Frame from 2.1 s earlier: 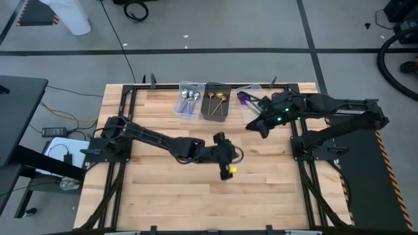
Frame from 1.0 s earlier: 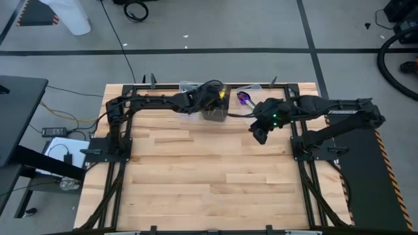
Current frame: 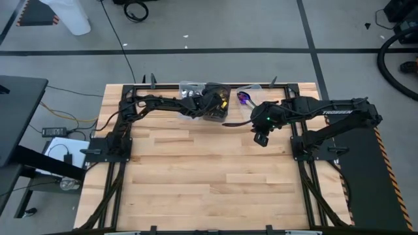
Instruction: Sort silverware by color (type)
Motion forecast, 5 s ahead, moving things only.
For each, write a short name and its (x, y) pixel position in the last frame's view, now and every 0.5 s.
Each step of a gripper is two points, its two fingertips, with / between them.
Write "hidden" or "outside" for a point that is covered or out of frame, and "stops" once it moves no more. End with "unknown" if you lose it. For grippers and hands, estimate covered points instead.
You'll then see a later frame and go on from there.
robot's left gripper: (215, 103)/(215, 103) (217, 98)/(218, 99) (216, 102)/(217, 103) (219, 102)/(224, 105) (224, 105)/(228, 109) (227, 108)/(231, 113) (219, 102)/(224, 107) (208, 104)/(212, 110) (192, 100)/(197, 107) (185, 101)/(191, 107) (184, 109)/(189, 115)
robot's right gripper: (252, 131)/(253, 127) (252, 131)/(254, 128) (254, 132)/(256, 128) (254, 132)/(255, 128) (253, 130)/(255, 126) (261, 115)/(263, 112) (264, 113)/(265, 110) (268, 114)/(269, 111) (275, 111)/(276, 108) stops

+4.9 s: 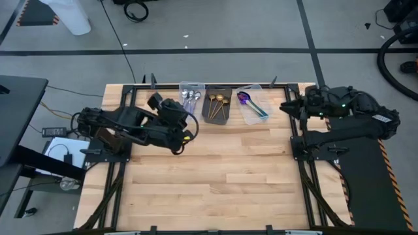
robot's left gripper: (183, 105)/(188, 112) (181, 111)/(185, 117) (178, 119)/(180, 123) (167, 119)/(167, 121) (165, 119)/(164, 120) (167, 123)/(167, 124) (168, 127)/(169, 128) (171, 142)/(171, 145) stops
robot's right gripper: (279, 107)/(280, 105) (273, 115)/(274, 113) (273, 119)/(273, 117) (276, 122)/(275, 119) (272, 125)/(270, 123) (269, 134)/(267, 133) (262, 141)/(261, 140) stops

